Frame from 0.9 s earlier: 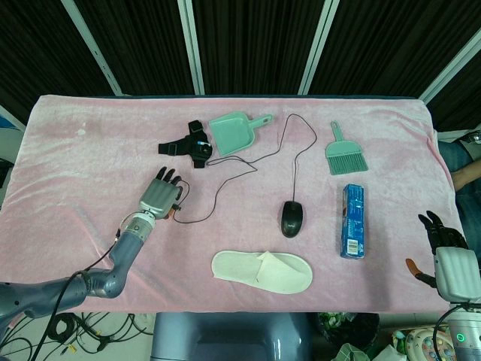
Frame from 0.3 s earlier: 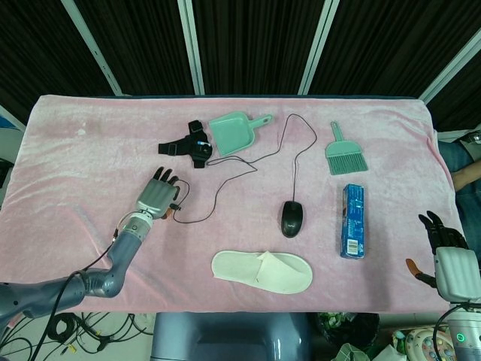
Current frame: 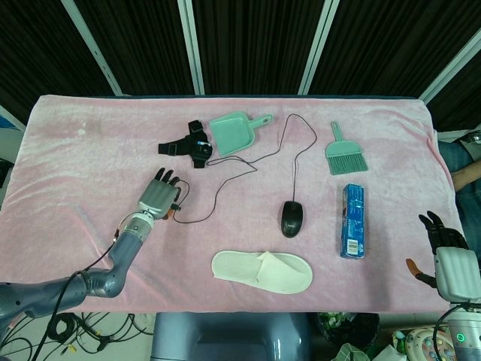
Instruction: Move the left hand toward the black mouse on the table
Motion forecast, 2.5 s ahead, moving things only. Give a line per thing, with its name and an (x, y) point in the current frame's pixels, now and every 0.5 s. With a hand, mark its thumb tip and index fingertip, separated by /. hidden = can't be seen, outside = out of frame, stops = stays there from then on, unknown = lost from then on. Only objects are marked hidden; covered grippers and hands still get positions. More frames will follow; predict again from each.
left robot hand: (171, 211)/(177, 200) (172, 212)/(177, 204) (172, 212)/(176, 206) (153, 202)/(156, 196) (169, 202)/(171, 196) (215, 234)/(219, 228)

